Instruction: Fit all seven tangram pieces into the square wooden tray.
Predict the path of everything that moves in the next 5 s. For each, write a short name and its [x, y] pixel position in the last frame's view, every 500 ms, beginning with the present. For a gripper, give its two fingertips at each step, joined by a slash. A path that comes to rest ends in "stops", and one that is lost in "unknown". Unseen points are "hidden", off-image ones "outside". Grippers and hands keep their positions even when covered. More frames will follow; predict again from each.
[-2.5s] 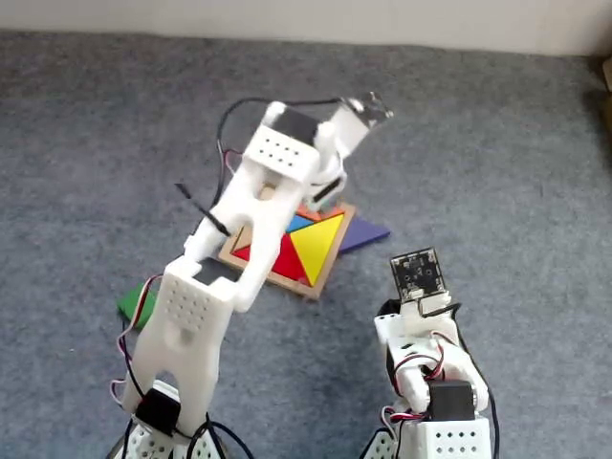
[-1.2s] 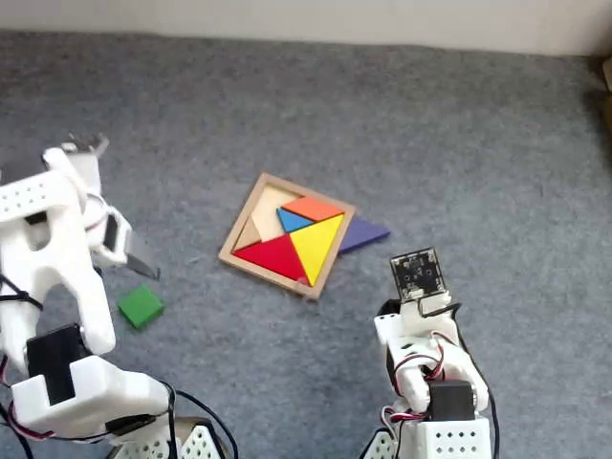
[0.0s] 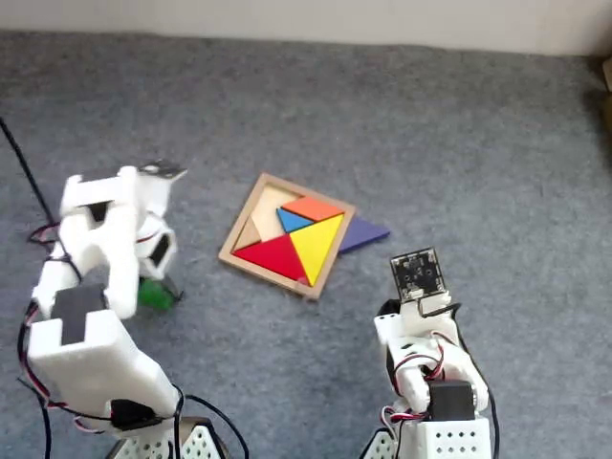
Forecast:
green square tangram piece: [154, 294] [188, 257] [220, 231] [249, 222] [266, 217] [267, 218] [268, 219] [269, 223] [269, 223] hidden [269, 223]
left gripper: [178, 297]/[135, 289] [206, 261]/[172, 250] [234, 238]/[208, 222] [262, 234]/[241, 212] [276, 230]/[258, 204] [271, 223]/[253, 202] [272, 219]/[253, 200] [285, 207]/[265, 191] [307, 198]/[284, 184] [367, 245]/[340, 223] [372, 254]/[348, 230]
right gripper: [406, 335]/[423, 332] [408, 335]/[424, 332] [408, 335]/[425, 332] [408, 335]/[425, 332] [408, 335]/[425, 332] [408, 335]/[425, 332] [408, 335]/[425, 332] [410, 334]/[426, 332] [418, 332]/[435, 331] [428, 331]/[445, 331] [428, 331]/[445, 331]

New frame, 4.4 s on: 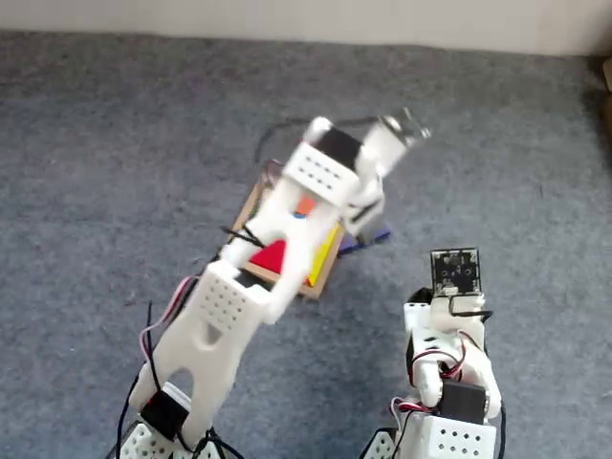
purple triangle tangram piece: [361, 233] [361, 233] [361, 233] [371, 247] stops
left gripper: [365, 243]/[338, 221] [374, 255]/[347, 229] [365, 251]/[349, 230] [366, 258]/[353, 241] [270, 246]/[252, 235] [188, 258]/[167, 253] [149, 300]/[130, 299] [145, 333]/[129, 333] stops
right gripper: [428, 331]/[445, 331] [428, 331]/[445, 331] [428, 331]/[445, 331] [428, 331]/[445, 331] [428, 331]/[445, 331] [428, 331]/[445, 331] [428, 331]/[445, 331] [427, 333]/[445, 332] [390, 303]/[419, 286] [368, 281]/[400, 254] [367, 270]/[391, 244]

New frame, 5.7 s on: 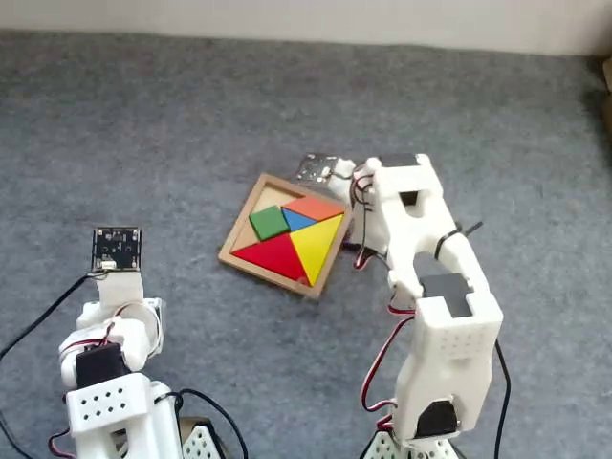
purple triangle tangram piece: [368, 240] [382, 207] hidden hidden hidden [273, 198] [273, 196] [274, 195] [274, 196] hidden hidden
right gripper: [365, 254]/[378, 229] [379, 222]/[392, 197] [323, 211]/[327, 186] [297, 211]/[303, 187] [284, 212]/[294, 190] [276, 212]/[289, 191] [275, 209]/[290, 190] [277, 212]/[293, 195] [277, 217]/[292, 201] [265, 210]/[279, 195] [271, 221]/[284, 206]

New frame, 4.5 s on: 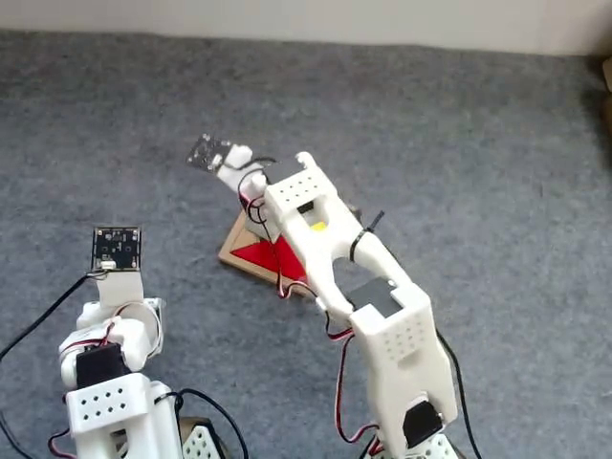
left gripper: [143, 335]/[127, 335] [143, 335]/[127, 335] [143, 335]/[127, 335] [144, 335]/[128, 335] [148, 337]/[132, 336] [162, 341]/[146, 339] [176, 345]/[161, 342] [185, 348]/[169, 344] stops
right gripper: [265, 210]/[279, 195] [271, 221]/[284, 206] [316, 262]/[332, 246] [364, 302]/[382, 287] [421, 337]/[437, 332] [421, 339]/[437, 335] [422, 341]/[438, 338] [423, 343]/[439, 342] [425, 344]/[441, 345] stops

